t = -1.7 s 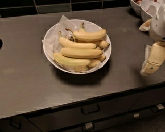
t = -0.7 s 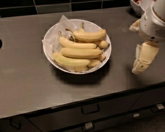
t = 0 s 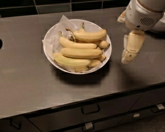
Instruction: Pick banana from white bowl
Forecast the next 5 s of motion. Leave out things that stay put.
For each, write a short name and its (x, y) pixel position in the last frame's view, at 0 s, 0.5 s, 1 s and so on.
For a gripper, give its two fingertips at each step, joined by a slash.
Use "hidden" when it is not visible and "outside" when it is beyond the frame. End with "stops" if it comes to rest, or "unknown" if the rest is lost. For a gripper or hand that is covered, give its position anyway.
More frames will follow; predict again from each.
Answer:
robot gripper: (124, 62)/(119, 20) (113, 54)/(106, 12) (103, 48)/(96, 12) (94, 43)/(87, 15) (89, 39)/(84, 19) (89, 35)/(85, 22) (90, 35)/(86, 22) (90, 35)/(86, 23) (89, 32)/(86, 27) (89, 34)/(85, 27) (88, 36)/(85, 27)

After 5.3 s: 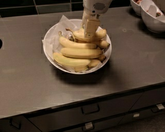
yellow banana: (88, 35) (88, 35) (88, 35) (88, 35) (88, 35) (88, 35) (88, 35) (87, 34) (83, 29) (81, 25) (83, 24)
robot gripper: (87, 38)/(84, 27) (87, 39)/(84, 28) (86, 41)/(83, 28) (86, 42)/(84, 29) (86, 43)/(84, 30) (86, 43)/(84, 31) (85, 42)/(84, 31) (86, 42)/(84, 31) (84, 38)/(82, 27) (83, 35)/(81, 24) (86, 36)/(82, 23)

